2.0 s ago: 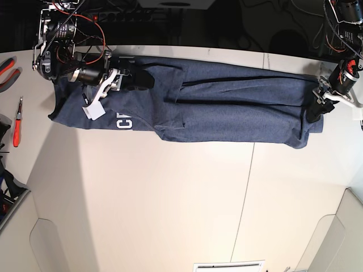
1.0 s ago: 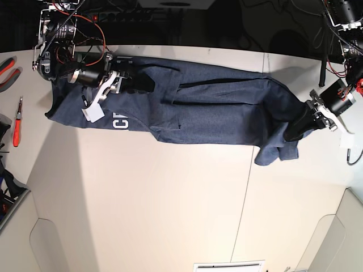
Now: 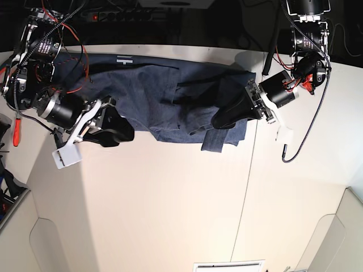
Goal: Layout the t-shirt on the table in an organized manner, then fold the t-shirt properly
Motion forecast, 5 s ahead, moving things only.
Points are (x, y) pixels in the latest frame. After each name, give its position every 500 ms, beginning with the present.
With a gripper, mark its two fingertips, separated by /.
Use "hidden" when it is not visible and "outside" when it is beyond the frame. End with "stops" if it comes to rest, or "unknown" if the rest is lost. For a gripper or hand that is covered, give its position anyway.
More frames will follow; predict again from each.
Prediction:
navy t-shirt with white lettering: (151, 98) (145, 97) (146, 97) (146, 97) (146, 97) (145, 96) (143, 95) (142, 95) stops
robot's left gripper: (220, 124)/(219, 124) (189, 122)/(188, 121) (188, 121)/(180, 118) (169, 126)/(162, 122) (204, 112)/(204, 112) (156, 89)/(156, 89) (159, 119)/(154, 115) stops
robot's right gripper: (128, 138)/(116, 143) (73, 146)/(61, 145) (73, 145)/(62, 144) (73, 145)/(61, 144) (73, 145)/(62, 144) (73, 145)/(62, 144) (42, 138)/(24, 137) (56, 117)/(43, 112) (44, 121)/(29, 114) (57, 126)/(40, 122) (63, 112)/(50, 107)

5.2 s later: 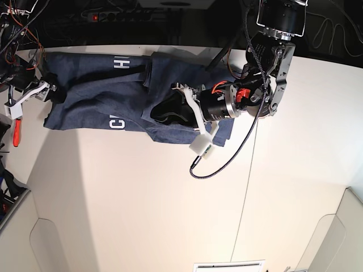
navy t-shirt with white lettering: (140, 96) (140, 96) (140, 96) (143, 97) (160, 100) (183, 103) (192, 106) (201, 109) stops
robot's left gripper: (161, 119)/(155, 115) (161, 119)/(155, 115) (161, 119)/(155, 115) (185, 137)/(181, 135) (221, 110)/(221, 110) (204, 88)/(203, 88) (201, 98)/(201, 98) (207, 115)/(206, 115) (225, 110)/(224, 110) (247, 108)/(246, 108) (248, 118)/(247, 118)
robot's right gripper: (60, 102)/(46, 97) (63, 100)/(50, 95) (67, 99)/(56, 95) (66, 101)/(65, 101) (89, 127)/(88, 127) (200, 120)/(198, 121) (228, 107)/(219, 114) (239, 115)/(229, 122) (240, 110)/(230, 118) (241, 109)/(230, 116) (273, 95)/(264, 106)

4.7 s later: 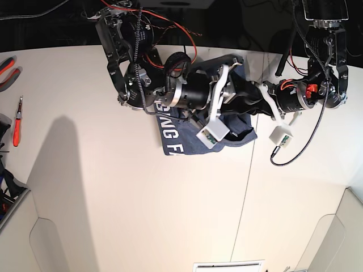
robot's left gripper: (246, 110)/(246, 110) (262, 138)/(261, 138) (241, 128)/(241, 127) (219, 118)/(211, 113) (206, 106)/(198, 98) (199, 96)/(196, 93) (225, 85)/(224, 85) (225, 78)/(225, 78) (235, 85)/(227, 77) (230, 78)/(222, 70) (222, 77)/(215, 69)
robot's right gripper: (261, 97)/(251, 106) (268, 123)/(257, 134) (180, 173)/(180, 173) (153, 168)/(153, 168) (164, 138)/(152, 139) (179, 135)/(171, 136) (183, 124)/(175, 126) stops

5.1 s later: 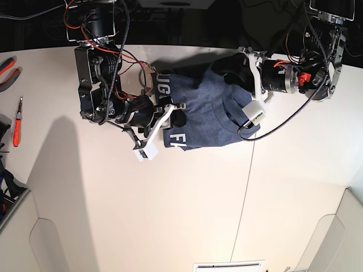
navy t-shirt with white lettering: (205, 104) (207, 105) (208, 106) (211, 106) (211, 106) (212, 107) (212, 107) (167, 148) (98, 150) (80, 149) (80, 147)
robot's left gripper: (224, 77)/(216, 68) (243, 70)/(243, 70) (255, 76)/(254, 75) (264, 76)/(263, 76) (276, 89)/(268, 79) (300, 128)/(300, 127) (314, 140)/(314, 140) (302, 137)/(301, 137) (299, 139)/(298, 139) (291, 141)/(291, 141) (283, 138)/(283, 138)
robot's right gripper: (182, 124)/(174, 125) (182, 123)/(174, 125) (182, 123)/(174, 125) (182, 123)/(175, 125) (184, 133)/(171, 136) (203, 171)/(199, 172) (223, 104)/(223, 104) (167, 142)/(166, 142) (96, 150)/(96, 150) (87, 199)/(87, 199) (86, 207)/(86, 207)

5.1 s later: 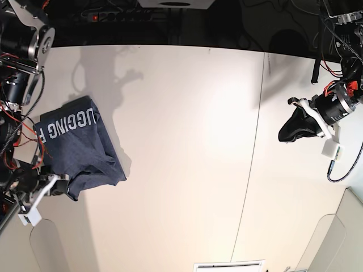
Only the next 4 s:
navy t-shirt with white lettering: (79, 146) (80, 146) (78, 144) (73, 137) (69, 133) stops
robot's left gripper: (283, 138)/(283, 138) (281, 139)/(281, 139) (281, 139)/(280, 138) (280, 137)/(280, 137) (284, 155)/(284, 155) (310, 116)/(310, 116) (309, 10)/(309, 10) outside (229, 9)/(229, 9)
robot's right gripper: (66, 193)/(66, 193) (66, 152)/(66, 152) (65, 133)/(65, 133) (60, 125)/(59, 125) (45, 149)/(45, 149) (33, 123)/(32, 123) (69, 9)/(69, 9) outside (120, 5)/(120, 5)

